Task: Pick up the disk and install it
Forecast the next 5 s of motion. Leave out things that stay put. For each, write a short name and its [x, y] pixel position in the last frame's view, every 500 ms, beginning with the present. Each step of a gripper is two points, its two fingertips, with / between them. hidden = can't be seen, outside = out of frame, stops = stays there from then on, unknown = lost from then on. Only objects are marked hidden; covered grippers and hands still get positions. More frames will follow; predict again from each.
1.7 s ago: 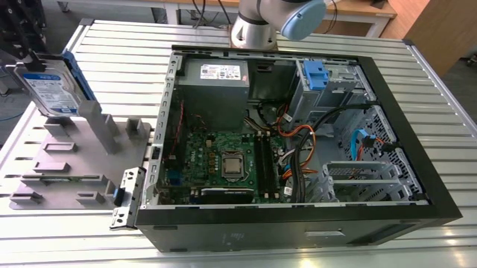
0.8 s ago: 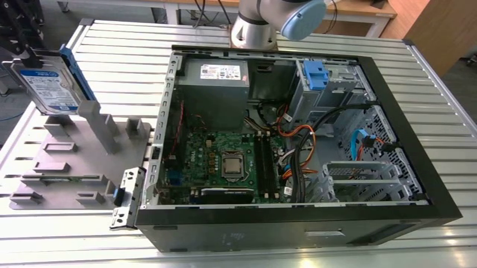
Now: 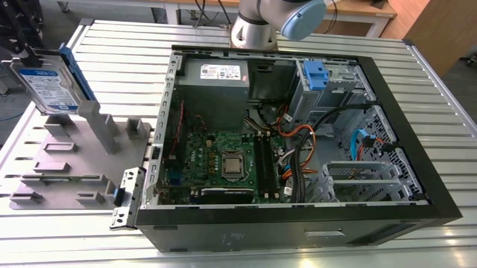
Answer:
hard disk in blue caddy: [54, 81] [53, 79] [52, 76] [51, 75] [51, 75] [50, 74] [49, 72] [49, 71] [48, 69] stops
black robot gripper: [34, 65]/[37, 59] [31, 63]/[35, 56] [29, 60]/[33, 53] [28, 59]/[32, 52] [28, 58]/[32, 52] [27, 57]/[31, 50] [26, 55]/[30, 48] [25, 53]/[28, 47] [23, 52]/[27, 45] [22, 50]/[26, 44] [20, 48]/[24, 42]

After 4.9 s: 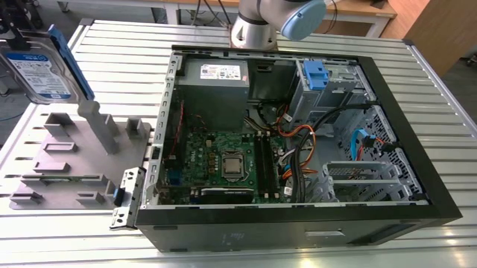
hard disk in blue caddy: [46, 67] [45, 65] [43, 62] [42, 60] [41, 58] [40, 57] [39, 56] [38, 54] stops
black robot gripper: [21, 49]/[25, 42] [19, 46]/[23, 39] [17, 43]/[20, 36] [15, 39]/[18, 33] [13, 36]/[17, 30] [12, 35]/[16, 28] [11, 33]/[15, 26] [10, 31]/[14, 25] [9, 30]/[13, 23] stops

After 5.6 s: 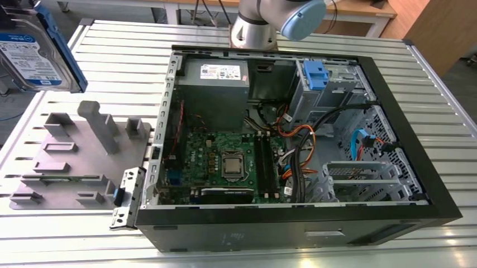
hard disk in blue caddy: [37, 51] [36, 50] [34, 48] [33, 46] [33, 45] [32, 44] [32, 43] [31, 42] [31, 42] [30, 39] [29, 38]
black robot gripper: [7, 28]/[11, 21] [7, 26]/[10, 20] [5, 24]/[9, 17] [3, 21]/[7, 15] [2, 20]/[6, 13] [2, 18]/[5, 12] [1, 17]/[5, 10] [1, 16]/[4, 9] [0, 16]/[4, 9] outside outside

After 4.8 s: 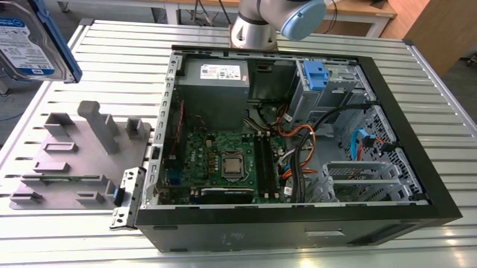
hard disk in blue caddy: [29, 38] [29, 38] [28, 37] [28, 37] [27, 35] [26, 35] [26, 34] [26, 33] [26, 33] [24, 30] [21, 26]

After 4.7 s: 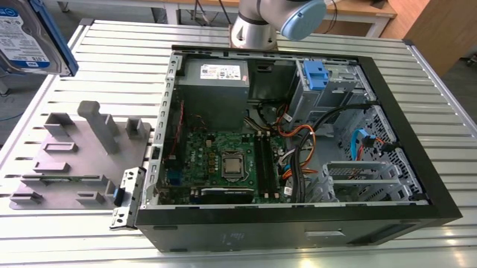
hard disk in blue caddy: [23, 28] [20, 24] [18, 20] [15, 17] [14, 14] [14, 13] [16, 13] [19, 13] [23, 13] [28, 13] [33, 13]

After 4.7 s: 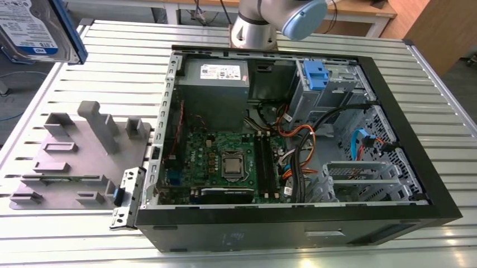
hard disk in blue caddy: [31, 13] [35, 13] [39, 13] [43, 13] [48, 13] [51, 13] [55, 13] [61, 14] [65, 14] [71, 14] [76, 15]

